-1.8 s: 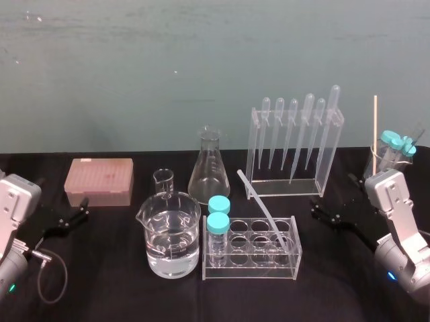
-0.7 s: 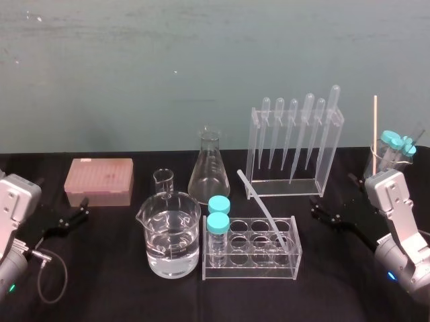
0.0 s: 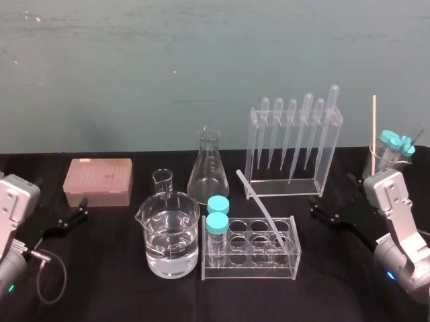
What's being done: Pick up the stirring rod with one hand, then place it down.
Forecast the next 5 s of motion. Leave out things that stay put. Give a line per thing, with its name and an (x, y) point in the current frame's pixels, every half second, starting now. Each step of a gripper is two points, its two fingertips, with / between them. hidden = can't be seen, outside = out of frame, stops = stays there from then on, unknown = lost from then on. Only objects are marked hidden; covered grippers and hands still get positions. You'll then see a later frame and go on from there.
translucent white stirring rod: (268, 217) (268, 217) (268, 217) (268, 217) (268, 217) (268, 217) (268, 217) (268, 216) (268, 210) (268, 208) (273, 166)
robot's right gripper: (312, 197)/(348, 178) (310, 173)/(348, 153) (261, 142)/(301, 110) (225, 175)/(254, 145) (228, 191)/(256, 164) (231, 194)/(259, 168) (231, 194)/(259, 168) (235, 189)/(253, 171) (243, 184)/(249, 178) (245, 183)/(248, 180) (257, 136)/(260, 134)

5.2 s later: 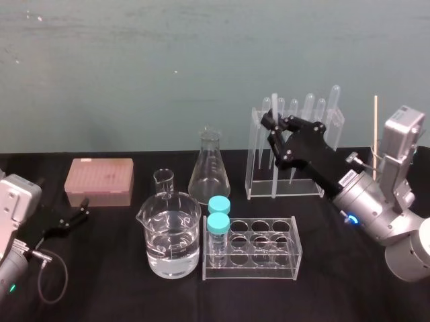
translucent white stirring rod: (275, 146) (300, 150) (303, 156) stops
robot's right gripper: (265, 115)/(268, 112) (291, 121)/(294, 119) (293, 127)/(296, 125) stops

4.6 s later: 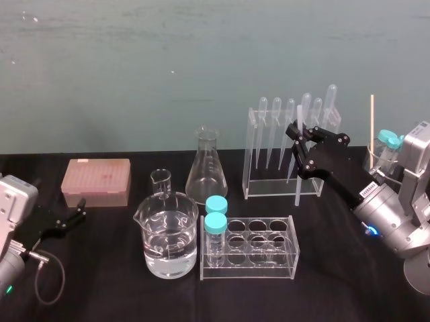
translucent white stirring rod: (300, 156) (301, 156) (302, 156) (300, 158) (292, 165) (284, 172) (277, 187) (273, 198) (272, 200) (269, 203) (267, 209)
robot's right gripper: (293, 126)/(296, 124) (293, 126)/(296, 124) (293, 126)/(296, 124) (293, 126)/(296, 124) (283, 128)/(286, 126) (272, 142)/(274, 140) (261, 161)/(264, 158) (257, 173)/(260, 170) (257, 172)/(260, 170) (251, 175)/(262, 164) (245, 181)/(267, 158)

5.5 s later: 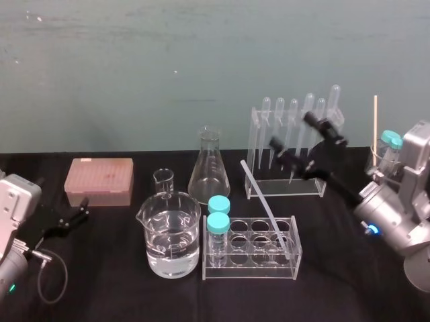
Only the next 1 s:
robot's right gripper: (271, 138)/(303, 117) (318, 158)/(354, 145) (319, 158)/(355, 145)

